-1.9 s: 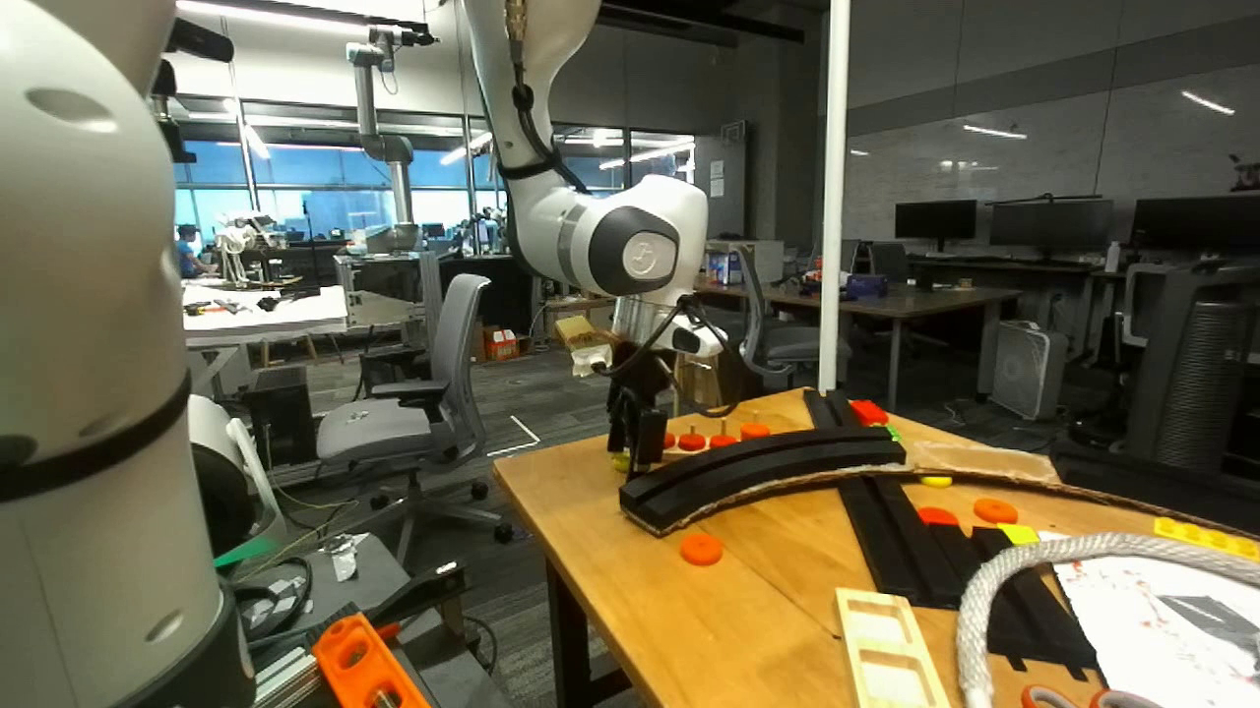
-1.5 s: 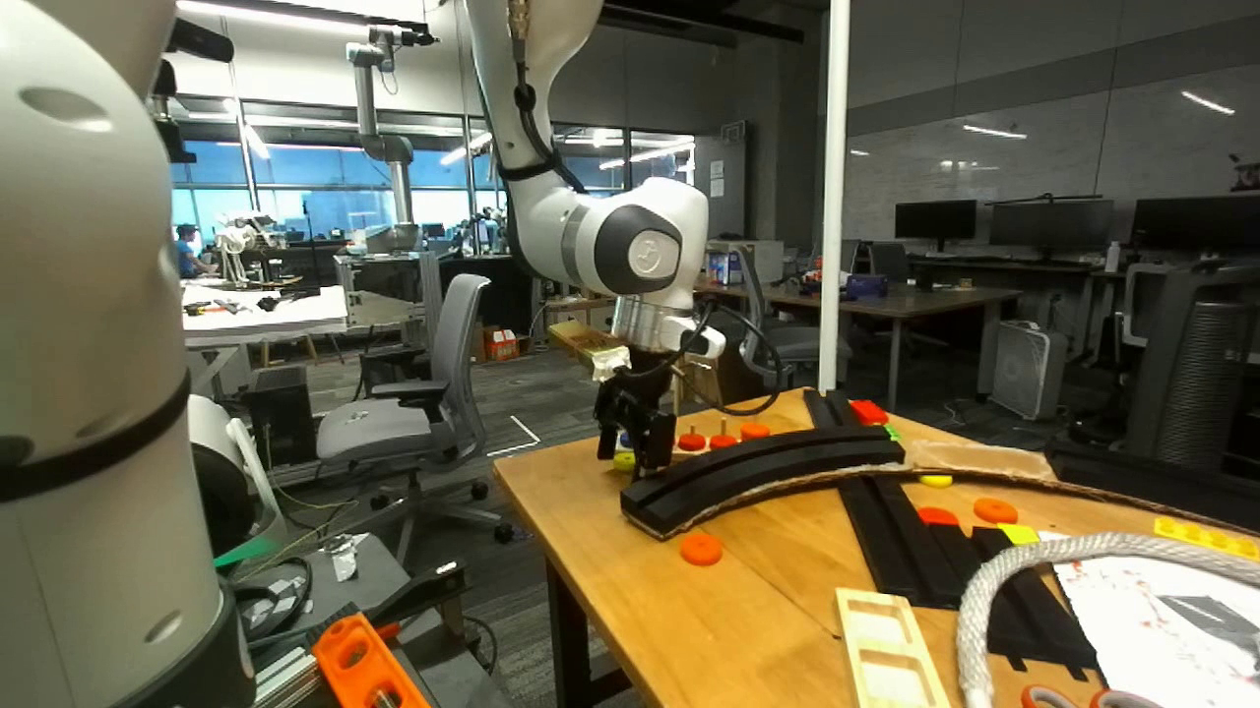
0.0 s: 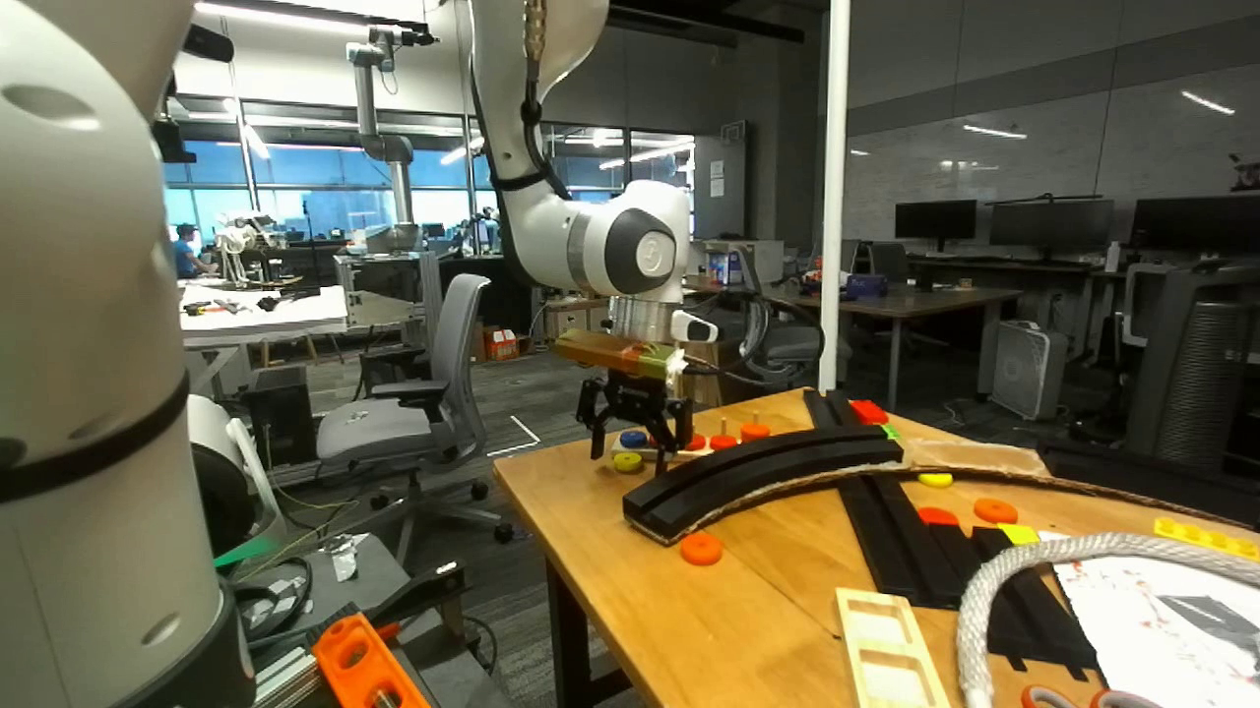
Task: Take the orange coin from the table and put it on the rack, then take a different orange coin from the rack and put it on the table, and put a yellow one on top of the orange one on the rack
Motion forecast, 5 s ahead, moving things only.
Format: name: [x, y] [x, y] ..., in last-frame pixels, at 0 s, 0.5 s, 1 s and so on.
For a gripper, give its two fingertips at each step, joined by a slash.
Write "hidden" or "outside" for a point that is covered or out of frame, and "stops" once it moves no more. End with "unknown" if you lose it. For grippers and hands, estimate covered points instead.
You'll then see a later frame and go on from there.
yellow coin: [626, 460] [626, 460] [626, 460] [627, 460] [639, 460] [637, 457] [648, 435] [677, 417] [699, 411] [714, 415] [717, 419]
gripper: [657, 474]/[598, 457] [665, 473]/[603, 457] [667, 467]/[604, 454] [665, 465]/[609, 454] [657, 465]/[628, 458] [654, 461]/[626, 454] [665, 439]/[637, 432] [699, 420]/[671, 414] [719, 417]/[691, 411] [735, 420]/[707, 414] [737, 423]/[709, 417]

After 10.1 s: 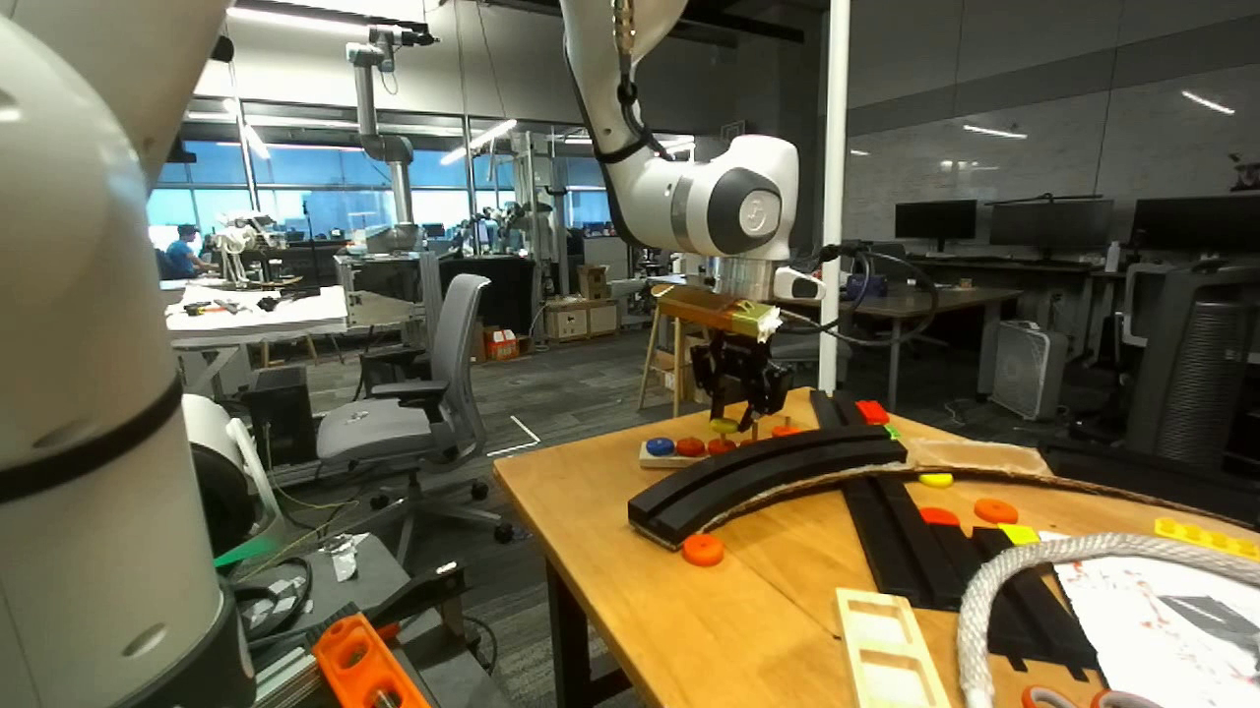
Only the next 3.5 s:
gripper: [744, 433]/[718, 423] [738, 441]/[712, 430] [736, 448]/[703, 433] [749, 449]/[700, 424] [743, 396]/[701, 379] [721, 348]/[695, 335] [731, 336]/[706, 320] [723, 243]/[665, 248]

